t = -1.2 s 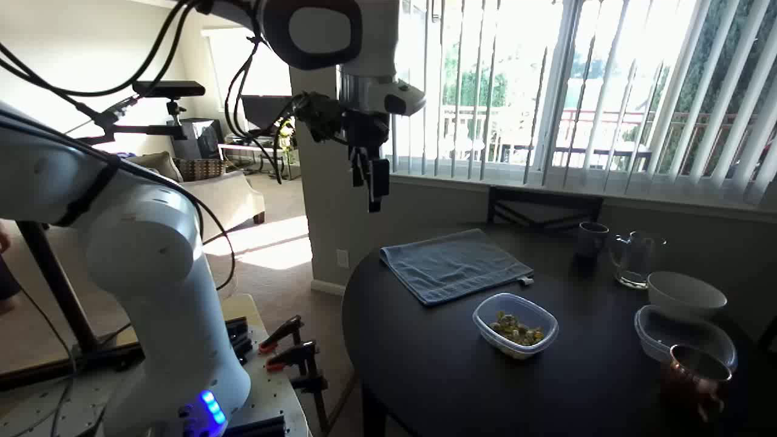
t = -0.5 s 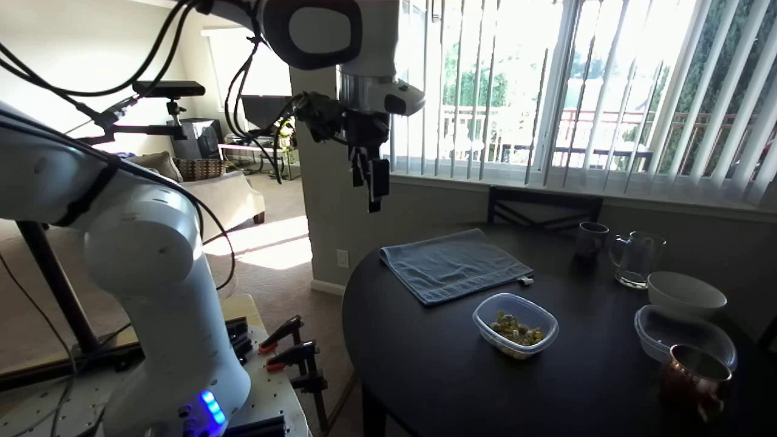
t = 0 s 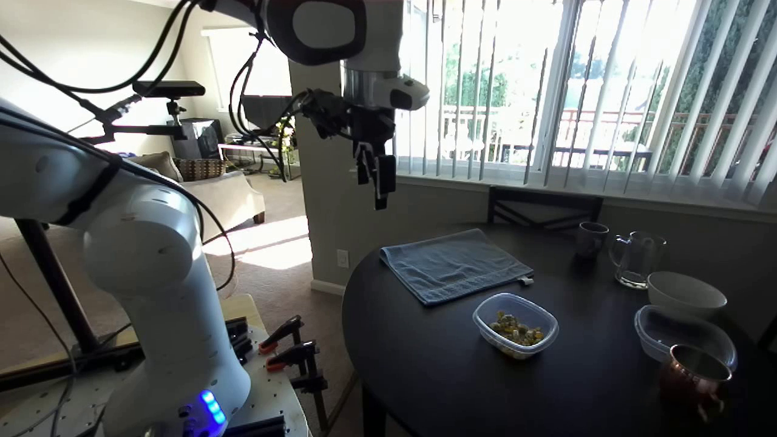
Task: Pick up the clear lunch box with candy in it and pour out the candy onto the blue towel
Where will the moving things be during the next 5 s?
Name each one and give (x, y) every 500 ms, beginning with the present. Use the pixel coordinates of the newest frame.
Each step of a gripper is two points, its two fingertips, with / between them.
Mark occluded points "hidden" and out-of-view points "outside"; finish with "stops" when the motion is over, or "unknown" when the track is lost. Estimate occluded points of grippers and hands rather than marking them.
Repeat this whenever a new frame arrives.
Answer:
pile of gold-wrapped candy: (516, 333) (516, 333) (516, 333) (516, 333) (516, 333) (516, 333) (515, 332) (514, 331) (512, 328) (511, 323) (511, 317)
gripper: (380, 209)/(364, 186) (459, 211)/(429, 193) (459, 260)/(428, 241) (457, 271)/(428, 251) (456, 270)/(428, 250) (479, 284)/(454, 263) (487, 302)/(463, 281) (493, 303)/(467, 284) (491, 300)/(476, 290) (490, 301)/(487, 299) (487, 297)/(484, 295)

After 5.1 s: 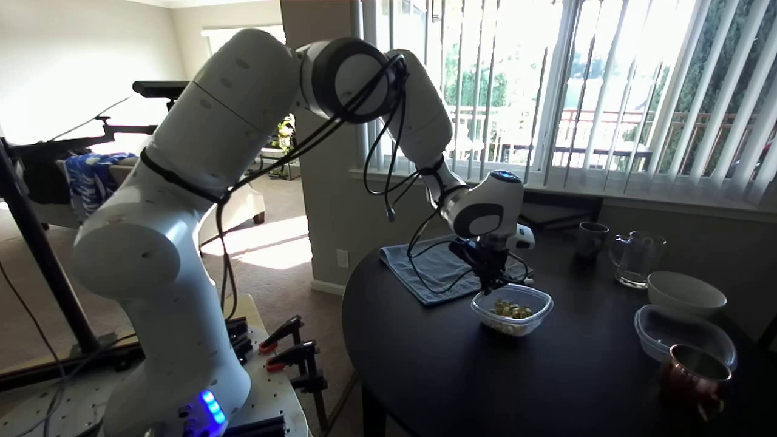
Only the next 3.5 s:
clear plastic lunch box: (511, 310) (485, 285) (436, 257) (402, 244) (384, 236) (371, 226) stops
pile of gold-wrapped candy: (511, 316) (482, 287) (436, 264) (405, 253) (382, 249) (392, 278) stops
gripper: (486, 294)/(484, 292) (466, 261)/(464, 259) (427, 230)/(425, 227) (400, 219)/(399, 216) (389, 210)/(389, 207) (385, 204)/(386, 201) (387, 203)/(388, 201) (391, 206)/(392, 203)

